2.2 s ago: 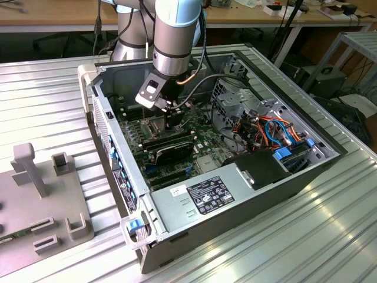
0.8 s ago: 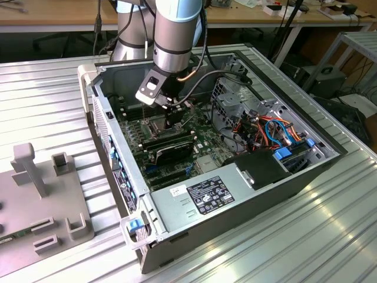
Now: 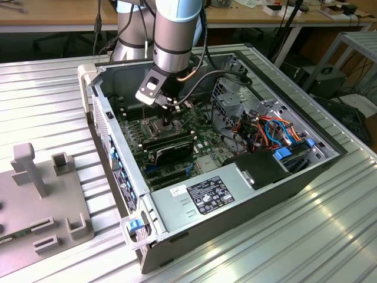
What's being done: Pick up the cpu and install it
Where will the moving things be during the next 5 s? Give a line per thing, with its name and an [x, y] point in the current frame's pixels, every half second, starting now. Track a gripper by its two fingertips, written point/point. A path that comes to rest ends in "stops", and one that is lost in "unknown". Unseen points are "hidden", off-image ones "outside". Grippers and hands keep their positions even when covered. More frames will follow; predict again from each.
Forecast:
gripper: [167, 125]/[161, 116] [164, 121]/[164, 120] [164, 121]/[164, 120] [164, 121]/[164, 121] [164, 121]/[164, 121] [164, 121]/[164, 121] stops

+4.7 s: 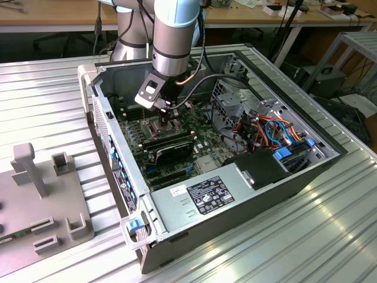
gripper: [163, 124]/[163, 124] [163, 124]/[163, 124] [163, 124]/[163, 124] [163, 124]/[163, 124] [163, 124]/[163, 124] [163, 125]/[163, 125] [164, 122]/[164, 122] [165, 117]/[165, 117] [165, 115]/[165, 115] stops

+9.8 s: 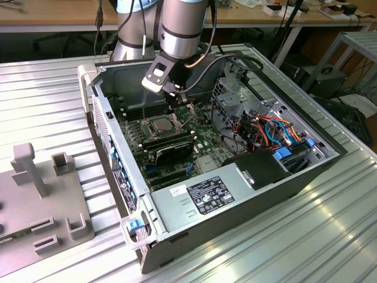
gripper: [170, 112]/[170, 112] [173, 111]/[173, 111] [173, 110]/[173, 109] [173, 108]/[173, 108] [173, 108]/[173, 108] [173, 108]/[173, 108] [175, 108]/[175, 108] [179, 107]/[179, 107] stops

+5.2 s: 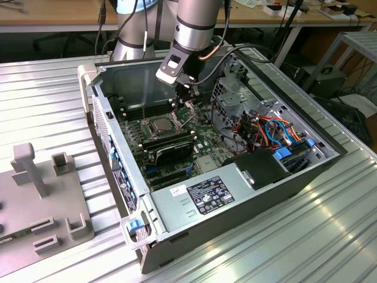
gripper: [180, 106]/[180, 106] [181, 106]/[181, 105] [181, 105]/[181, 105] [182, 105]/[182, 105] [183, 105]/[183, 105] [183, 105]/[183, 105] [183, 105]/[183, 105] [184, 105]/[183, 105] [184, 105]/[184, 105] [186, 104]/[186, 104] [189, 103]/[189, 103]

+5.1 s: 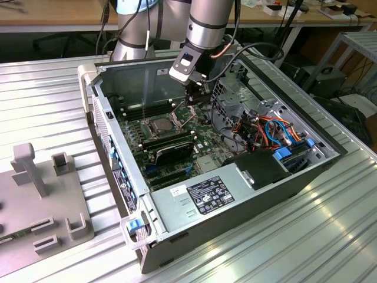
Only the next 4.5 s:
gripper: [190, 103]/[190, 103] [193, 103]/[193, 103] [196, 102]/[196, 102] [199, 101]/[199, 101] [199, 101]/[199, 101] [200, 102]/[199, 101] stops

